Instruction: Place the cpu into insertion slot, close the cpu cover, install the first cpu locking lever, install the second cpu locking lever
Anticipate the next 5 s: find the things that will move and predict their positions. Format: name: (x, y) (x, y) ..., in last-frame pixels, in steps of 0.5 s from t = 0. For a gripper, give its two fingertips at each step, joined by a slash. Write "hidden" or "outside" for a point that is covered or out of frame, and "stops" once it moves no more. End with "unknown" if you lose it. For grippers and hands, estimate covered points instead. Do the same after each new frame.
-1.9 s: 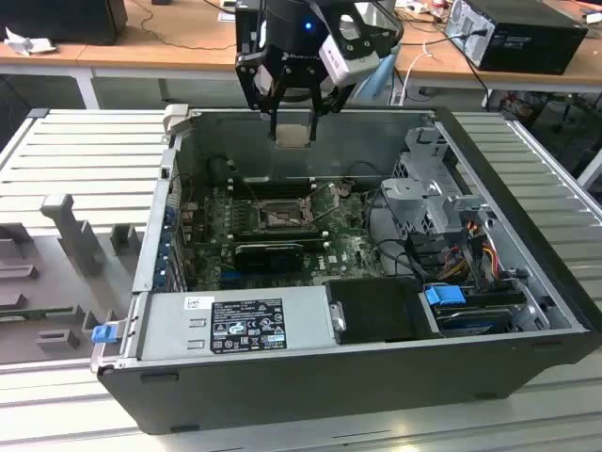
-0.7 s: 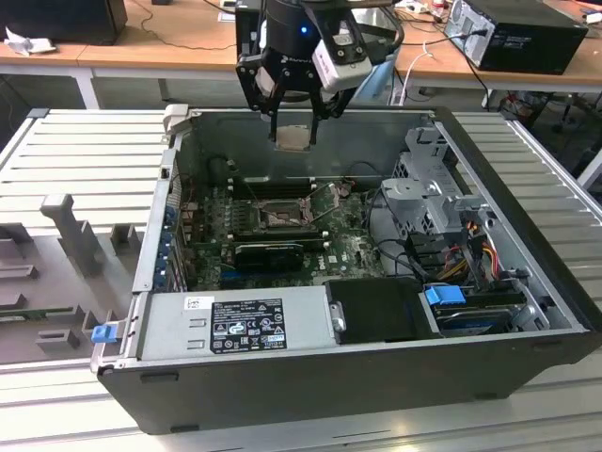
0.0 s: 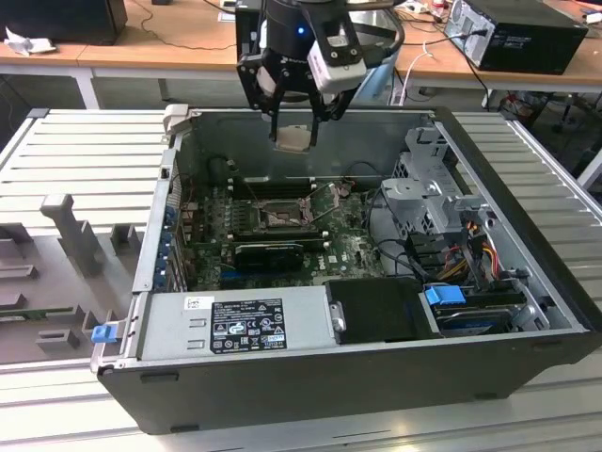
gripper: (311, 145)/(277, 141) (312, 148)/(279, 141) (312, 149)/(281, 141) (313, 151)/(282, 141) (313, 153)/(284, 142) (313, 155)/(286, 142) (313, 157)/(287, 143) (313, 158)/(289, 143) (313, 159)/(291, 143) stops

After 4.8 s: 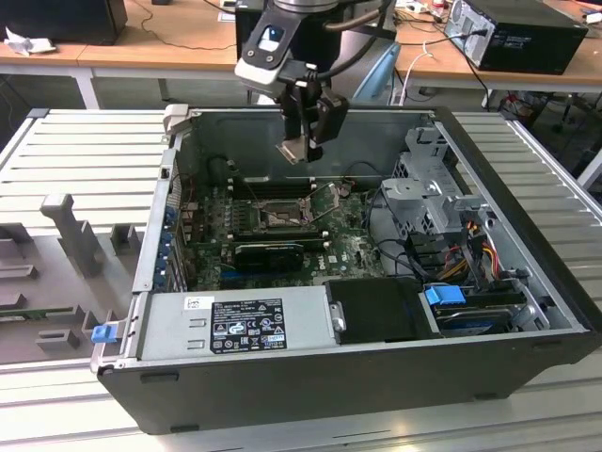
square silver CPU: (300, 149) (300, 149) (301, 150) (302, 152) (301, 156) (300, 161) (299, 169) (297, 176) (294, 180) (292, 183) (290, 186)
gripper: (312, 162)/(294, 144) (311, 164)/(296, 145) (310, 165)/(299, 145) (308, 167)/(300, 146) (307, 168)/(302, 148) (305, 175)/(300, 155) (304, 184)/(298, 164) (302, 190)/(297, 170) (297, 194)/(294, 173) (294, 197)/(291, 177) (293, 200)/(290, 180)

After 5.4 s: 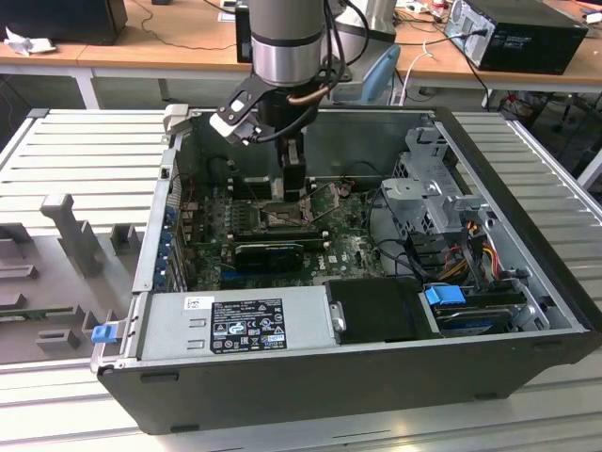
square silver CPU: (289, 188) (287, 192) (286, 196) (285, 201) (284, 205) (283, 209) stops
gripper: (291, 203)/(288, 183) (289, 207)/(286, 187) (287, 211)/(285, 191) (287, 215)/(284, 196) (286, 219)/(283, 200) (285, 223)/(283, 203) (285, 226)/(282, 207) stops

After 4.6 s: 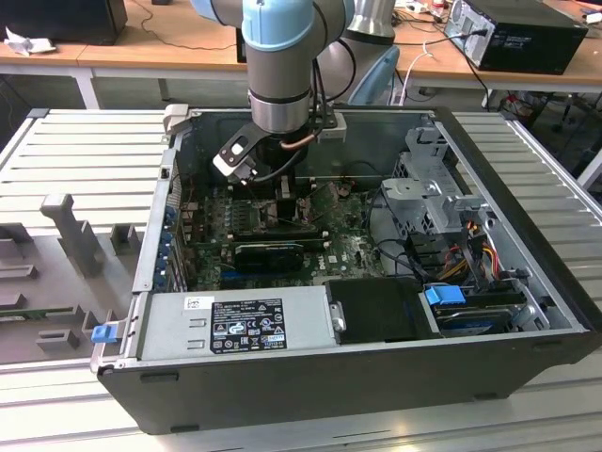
metal CPU cover frame: (322, 202) (322, 202) (316, 201) (308, 200) stops
gripper: (285, 227)/(282, 208) (285, 227)/(282, 208) (285, 228)/(282, 208) (285, 228)/(282, 206) (285, 223)/(283, 204) (284, 216)/(284, 208) (284, 210)/(284, 209) (284, 207)/(284, 206) (288, 206)/(288, 205) stops

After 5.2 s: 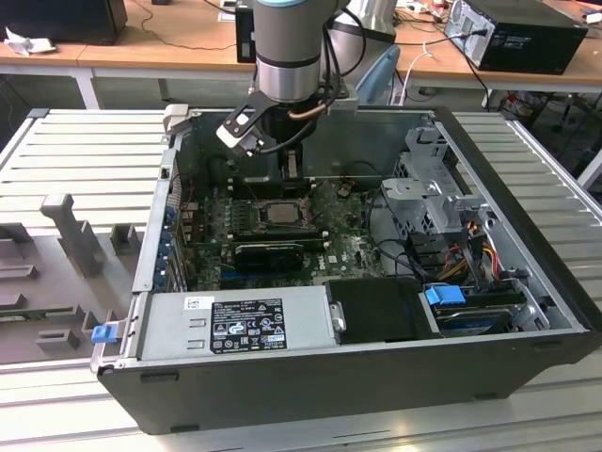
gripper: (289, 199)/(289, 199) (291, 199)/(291, 199) (291, 199)/(291, 199) (291, 199)/(291, 198) (291, 196)/(291, 196) (292, 191)/(292, 191) (292, 189)/(292, 189) (296, 189)/(296, 189) stops

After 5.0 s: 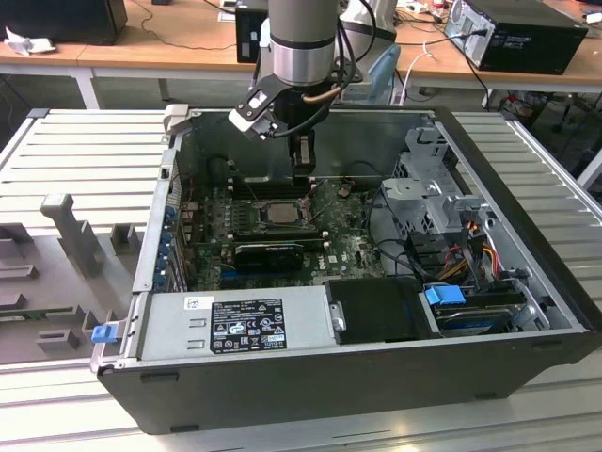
gripper: (300, 188)/(300, 188) (301, 188)/(301, 187) (302, 187)/(302, 187) (304, 186)/(304, 186) (307, 184)/(307, 183) (310, 183)/(310, 183) (315, 183)/(315, 183) (320, 183)/(320, 183) (324, 183)/(324, 183) (328, 183)/(328, 183) (333, 183)/(333, 183)

